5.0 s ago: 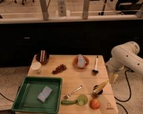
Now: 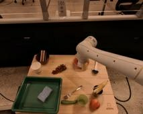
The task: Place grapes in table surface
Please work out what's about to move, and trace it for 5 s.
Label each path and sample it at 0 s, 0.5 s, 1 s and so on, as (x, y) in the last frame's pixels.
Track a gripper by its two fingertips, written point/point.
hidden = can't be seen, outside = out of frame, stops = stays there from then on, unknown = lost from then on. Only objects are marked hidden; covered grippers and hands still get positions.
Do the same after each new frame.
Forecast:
robot's right gripper: (83, 71)/(76, 58) (81, 70)/(73, 58) (79, 70)/(71, 58) (77, 70)/(69, 58) (75, 70)/(67, 58) (73, 70)/(66, 59) (71, 70)/(63, 59) (69, 70)/(62, 59) (68, 71)/(61, 60) (67, 72)/(60, 61) (66, 72)/(59, 62)

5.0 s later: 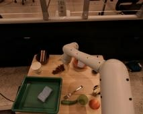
bunch of dark red grapes: (59, 69) (60, 69) (61, 69) (62, 69) (63, 69) (64, 69) (65, 69) (66, 68) (67, 68) (68, 68) (69, 68)
robot's right gripper: (66, 72)/(59, 62) (65, 73)/(58, 63) (65, 73)/(58, 63) (63, 72)/(60, 66) (63, 67)/(62, 67) (65, 65)/(64, 64) (68, 63)/(67, 63) (71, 64)/(70, 63) (70, 65)/(70, 64) (70, 66)/(70, 66) (70, 67)/(69, 67)

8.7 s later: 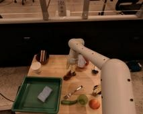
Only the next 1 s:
robot's right gripper: (72, 74)/(66, 70) (73, 75)/(66, 70) (76, 76)/(65, 69)

